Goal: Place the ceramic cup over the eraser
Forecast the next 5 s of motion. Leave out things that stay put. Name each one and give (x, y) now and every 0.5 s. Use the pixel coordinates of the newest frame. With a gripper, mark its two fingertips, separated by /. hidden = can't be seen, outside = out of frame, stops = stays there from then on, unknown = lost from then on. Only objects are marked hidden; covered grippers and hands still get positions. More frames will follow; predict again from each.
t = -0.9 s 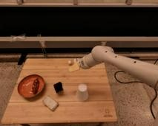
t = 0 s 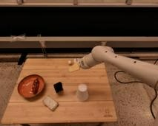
robot's right gripper: (69, 70)/(81, 67) (69, 70)/(81, 67) (69, 70)/(81, 67) (69, 71)/(82, 67) (71, 75)/(86, 70) (76, 82)/(91, 77) (75, 87)/(89, 80) (75, 91)/(89, 83) (75, 93)/(90, 85) (76, 93)/(90, 84) (75, 92)/(88, 84)

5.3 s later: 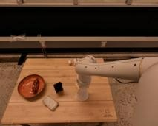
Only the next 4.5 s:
white ceramic cup: (83, 92) (83, 91) (79, 84) (71, 80) (63, 79) (60, 83) (59, 85) (59, 85) (62, 90) (62, 91)
robot's right gripper: (77, 91)/(86, 86) (82, 88)/(83, 87) (80, 81)/(81, 80) (68, 76)/(69, 75) (62, 76)/(63, 75) (58, 80)/(59, 79) (55, 85)/(61, 78) (51, 88)/(62, 75) (51, 88)/(60, 75) (52, 88)/(60, 74)

